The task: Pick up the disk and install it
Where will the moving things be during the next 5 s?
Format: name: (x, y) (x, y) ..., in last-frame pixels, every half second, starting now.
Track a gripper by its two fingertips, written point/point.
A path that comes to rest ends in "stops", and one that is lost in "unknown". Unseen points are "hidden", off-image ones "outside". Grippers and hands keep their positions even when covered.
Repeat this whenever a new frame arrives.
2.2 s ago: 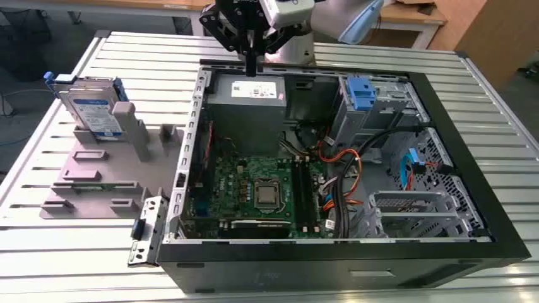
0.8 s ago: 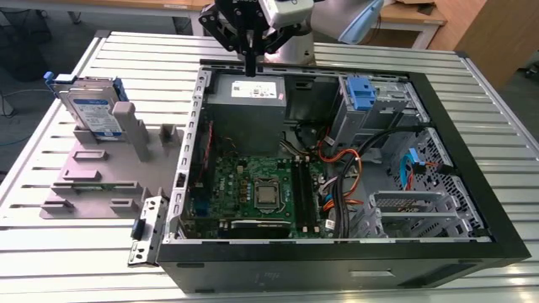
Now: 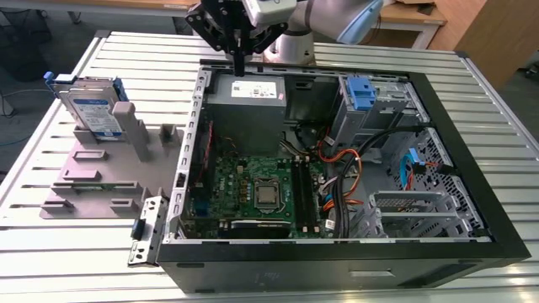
black robot gripper: (237, 76)/(242, 76) (230, 75)/(235, 75) (223, 75)/(228, 75) (221, 75)/(227, 75) (221, 75)/(227, 75) (221, 75)/(227, 75) (216, 75)/(221, 75) (209, 75)/(214, 75) (202, 75)/(207, 75) (191, 75)/(197, 75) (180, 75)/(186, 75)

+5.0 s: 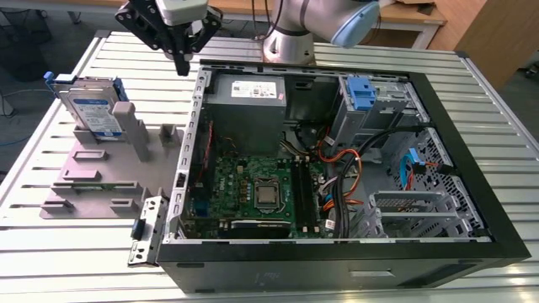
black robot gripper: (180, 75)/(186, 75) (170, 75)/(176, 75) (161, 75)/(166, 74) (151, 75)/(157, 74) (141, 75)/(147, 74) (134, 74)/(140, 74) (127, 73)/(133, 73) (121, 73)/(126, 73) (113, 72)/(119, 72) (101, 72)/(107, 72) (92, 71)/(98, 71)

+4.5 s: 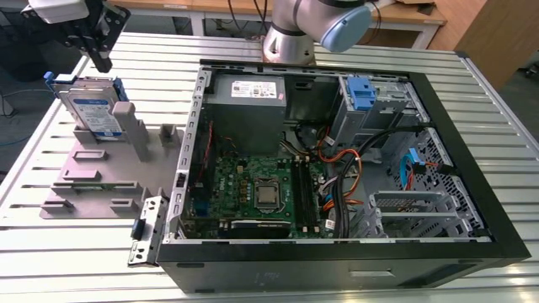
black robot gripper: (101, 72)/(107, 72) (92, 71)/(98, 71) (84, 70)/(90, 70) (79, 70)/(85, 70) (77, 70)/(83, 70) (76, 70)/(81, 70) (75, 70)/(80, 70) stops

